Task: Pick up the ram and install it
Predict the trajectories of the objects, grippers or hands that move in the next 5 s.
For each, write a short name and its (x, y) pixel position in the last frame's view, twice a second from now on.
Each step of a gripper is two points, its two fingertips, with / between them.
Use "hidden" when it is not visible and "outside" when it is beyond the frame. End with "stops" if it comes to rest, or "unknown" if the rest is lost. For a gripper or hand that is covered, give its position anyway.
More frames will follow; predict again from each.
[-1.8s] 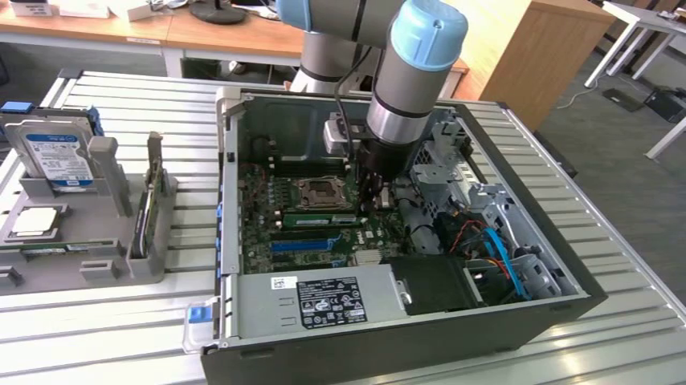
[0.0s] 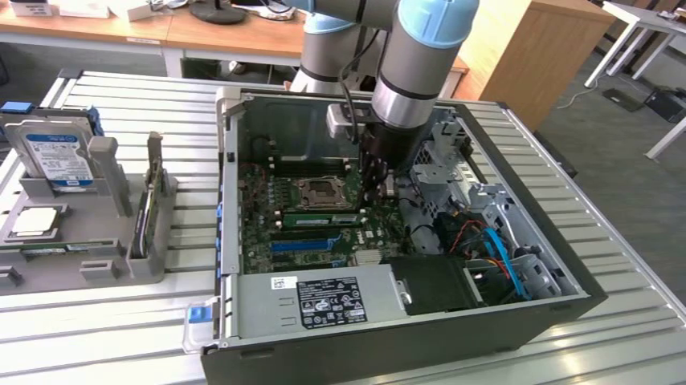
black robot gripper: (367, 200)/(366, 195) (361, 201)/(360, 196) (356, 202)/(355, 197) (350, 204)/(349, 198) (344, 205)/(343, 200) (339, 206)/(338, 201) (334, 207)/(333, 202) (329, 208)/(328, 202) (325, 209)/(324, 203) (321, 209)/(320, 204) (317, 210)/(316, 204)

